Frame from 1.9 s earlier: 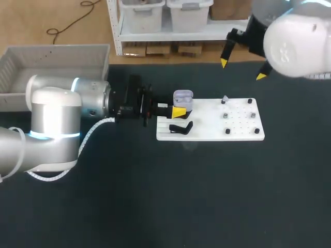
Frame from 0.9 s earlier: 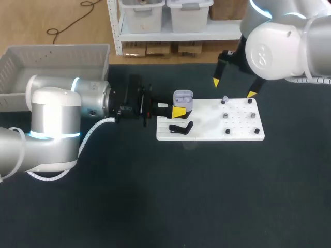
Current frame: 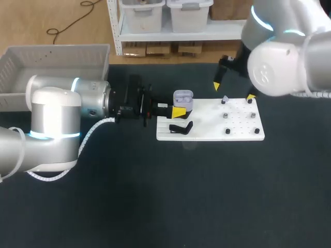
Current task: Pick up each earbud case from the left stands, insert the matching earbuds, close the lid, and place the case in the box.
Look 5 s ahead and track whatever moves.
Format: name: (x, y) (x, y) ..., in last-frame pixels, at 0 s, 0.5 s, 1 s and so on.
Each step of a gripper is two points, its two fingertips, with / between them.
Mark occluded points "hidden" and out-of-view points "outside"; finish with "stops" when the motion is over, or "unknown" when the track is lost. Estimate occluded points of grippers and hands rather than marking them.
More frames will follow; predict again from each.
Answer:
lavender earbud: (225, 99) (225, 99) (225, 99) (225, 99) (225, 99) (228, 94) (230, 88) (227, 85) (216, 84) (213, 76) (203, 70)
robot's right gripper: (219, 90)/(247, 99) (220, 92)/(242, 98) (221, 95)/(233, 99) (224, 98)/(232, 101) (223, 100)/(231, 102) (224, 100)/(229, 102) (226, 91)/(232, 93) (228, 86)/(234, 87) (214, 85)/(220, 86) (213, 83)/(219, 84) (200, 66)/(206, 65)

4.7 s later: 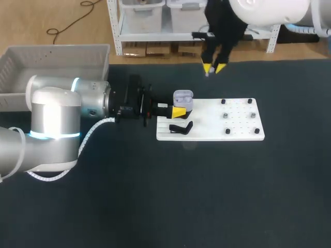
lavender earbud: (210, 71) (199, 70) (189, 85) (182, 94) (180, 93) (183, 92) (182, 96) (181, 96) (181, 97) (180, 98) (180, 99)
robot's right gripper: (209, 72)/(215, 72) (196, 71)/(203, 71) (185, 84)/(191, 83) (179, 95)/(185, 94) (178, 94)/(184, 93) (180, 93)/(186, 93) (179, 96)/(185, 96) (179, 97)/(185, 96) (178, 97)/(184, 97) (177, 98)/(183, 98) (168, 95)/(187, 93)

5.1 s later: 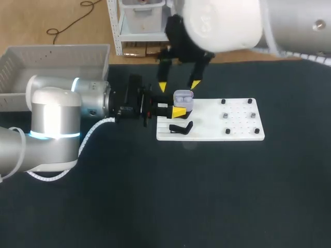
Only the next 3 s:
lavender earbud case: (183, 101) (183, 101) (183, 101) (183, 102) (181, 101) (161, 85) (118, 55)
robot's left gripper: (185, 103)/(185, 110) (185, 103)/(185, 110) (185, 103)/(185, 110) (185, 103)/(185, 110) (185, 103)/(185, 110) (166, 88)/(167, 94) (102, 51)/(106, 56)
robot's right gripper: (165, 90)/(189, 88) (181, 81)/(214, 85) (184, 89)/(216, 94) (183, 96)/(216, 100) (179, 73)/(215, 76) (186, 77)/(220, 77) (191, 78)/(223, 81)

